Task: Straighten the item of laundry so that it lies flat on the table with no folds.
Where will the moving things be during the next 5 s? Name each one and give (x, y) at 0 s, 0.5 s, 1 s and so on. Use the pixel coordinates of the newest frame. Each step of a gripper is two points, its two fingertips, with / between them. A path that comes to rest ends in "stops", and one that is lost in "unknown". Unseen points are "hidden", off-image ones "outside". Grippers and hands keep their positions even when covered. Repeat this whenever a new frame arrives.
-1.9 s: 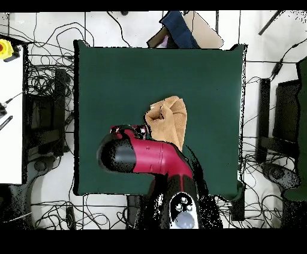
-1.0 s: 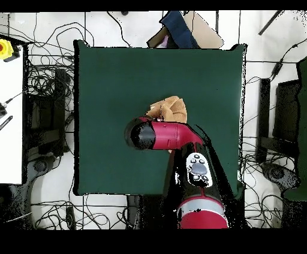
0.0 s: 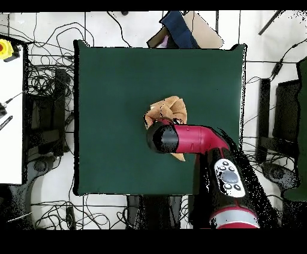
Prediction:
tan towel: (167, 123) (167, 123) (167, 123) (167, 123) (167, 123) (167, 123) (167, 123) (167, 123) (167, 123) (164, 131) (153, 143)
gripper: (164, 123)/(173, 122) (168, 135)/(176, 133) (158, 143)/(165, 140) (152, 145)/(160, 142) (159, 146)/(167, 143) (164, 148)/(172, 144) (165, 152)/(172, 148) (168, 151)/(168, 151) (168, 151)/(168, 151) (158, 160)/(158, 160) (137, 167)/(137, 167)

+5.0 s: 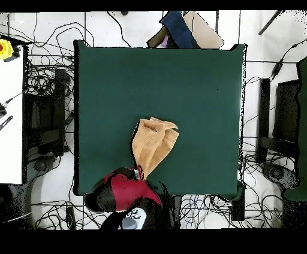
tan towel: (153, 143) (153, 142) (165, 135) (185, 134) (197, 133) (196, 133) (176, 132) (133, 163) (102, 181) (116, 151) (138, 136)
gripper: (137, 167)/(137, 167) (145, 165)/(145, 165) (180, 147)/(180, 147) (201, 133)/(201, 133) (207, 136)/(207, 136) (209, 134)/(209, 134) (171, 146)/(171, 146) (128, 178)/(128, 178) (95, 191)/(95, 191) (124, 147)/(124, 147) (157, 135)/(157, 135)

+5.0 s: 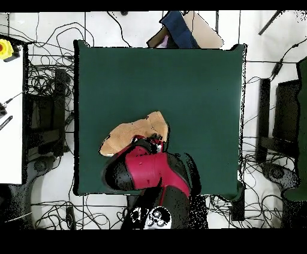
tan towel: (138, 136) (144, 136) (150, 138) (152, 139) stops
gripper: (157, 135)/(157, 135) (174, 142)/(174, 142) (186, 148)/(186, 148) (187, 151)/(188, 151) (182, 145)/(190, 146) (175, 138)/(184, 139) (165, 129)/(174, 129) (150, 117)/(158, 117) (146, 112)/(154, 111) (148, 109)/(156, 108) (149, 109)/(157, 108)

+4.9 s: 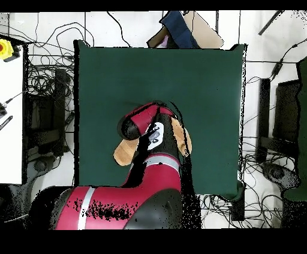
tan towel: (153, 137) (153, 137) (153, 137) (153, 137) (153, 137) (153, 137) (153, 137) (152, 137) (151, 136) (149, 136) (145, 136)
gripper: (149, 109)/(156, 108) (149, 109)/(157, 109) (149, 109)/(157, 109) (155, 110)/(163, 111) (165, 113)/(173, 113) (165, 113)/(173, 113) (164, 114)/(172, 115) (158, 115)/(166, 117) (157, 115)/(162, 115) (156, 114)/(156, 114) (153, 113)/(153, 113)

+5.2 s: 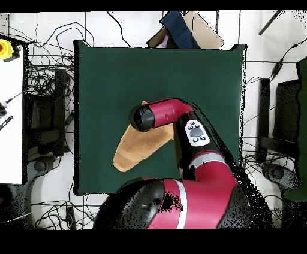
tan towel: (143, 135) (132, 134) (116, 135) (104, 136) stops
gripper: (144, 112)/(144, 112) (120, 114)/(120, 114) (93, 120)/(93, 120) (83, 119)/(85, 119) (83, 114)/(92, 115) (95, 107)/(104, 108) (98, 110)/(107, 111) (104, 125)/(113, 126) (114, 138)/(123, 139) (120, 156)/(128, 156) (121, 175)/(129, 175)

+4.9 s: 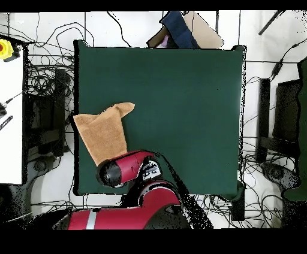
gripper: (121, 170)/(129, 170) (120, 179)/(128, 179) (120, 179)/(128, 179) (116, 169)/(125, 170) (111, 164)/(120, 165) (112, 164)/(120, 165) (112, 160)/(120, 161) (108, 148)/(116, 149) (98, 131)/(106, 133) (101, 128)/(109, 130) (105, 125)/(113, 128)

